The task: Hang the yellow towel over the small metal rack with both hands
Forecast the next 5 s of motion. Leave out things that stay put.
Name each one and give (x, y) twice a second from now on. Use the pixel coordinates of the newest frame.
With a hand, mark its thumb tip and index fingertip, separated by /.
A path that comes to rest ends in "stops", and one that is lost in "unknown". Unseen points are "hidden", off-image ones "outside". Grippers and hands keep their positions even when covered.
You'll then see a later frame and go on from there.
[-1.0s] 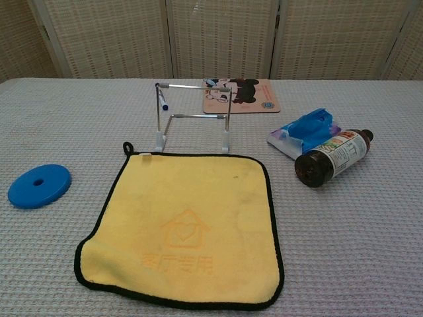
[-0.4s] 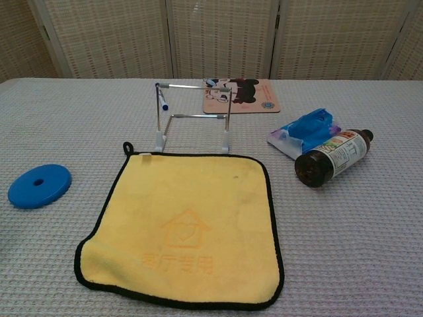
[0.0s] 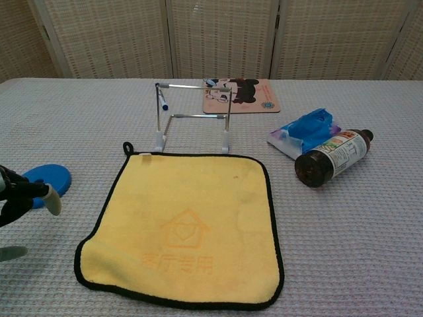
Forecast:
yellow towel with dark backing: (185, 228) (185, 228) (186, 228) (187, 228) (188, 227) (188, 227) (188, 227) (188, 227) (187, 225) (186, 208) (196, 134)
left robot hand: (25, 251)/(56, 213) (68, 268)/(98, 237) (89, 269)/(111, 244) (98, 262)/(107, 247) (103, 259)/(109, 247) (103, 258)/(109, 247) (103, 256)/(108, 246) (102, 254)/(108, 246) (101, 254)/(106, 245) (99, 222)/(105, 213) (114, 90)/(118, 79)
right robot hand: outside outside outside outside outside (386, 240)/(346, 202) (322, 273)/(291, 244) (290, 291)/(262, 267) (266, 285)/(251, 271) (253, 247)/(247, 233) (274, 114)/(273, 94)

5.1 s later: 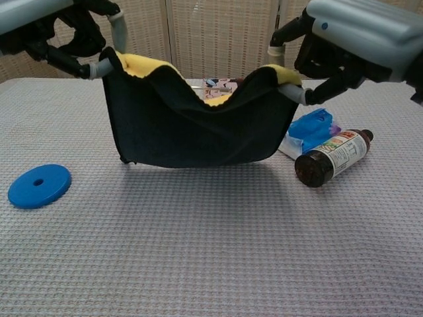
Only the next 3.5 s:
yellow towel with dark backing: (198, 119) (202, 89) (196, 87) (195, 92) (193, 101) (189, 118) stops
left robot hand: (117, 63)/(121, 52) (142, 9)/(143, 1) (144, 11)/(146, 4) (146, 19)/(149, 11) (147, 30)/(149, 14) (135, 44)/(134, 0) (80, 65)/(81, 2) outside
right robot hand: (278, 88)/(278, 67) (273, 40)/(275, 19) (256, 40)/(257, 22) (249, 46)/(245, 28) (248, 56)/(237, 28) (271, 66)/(252, 11) (332, 73)/(307, 14) outside

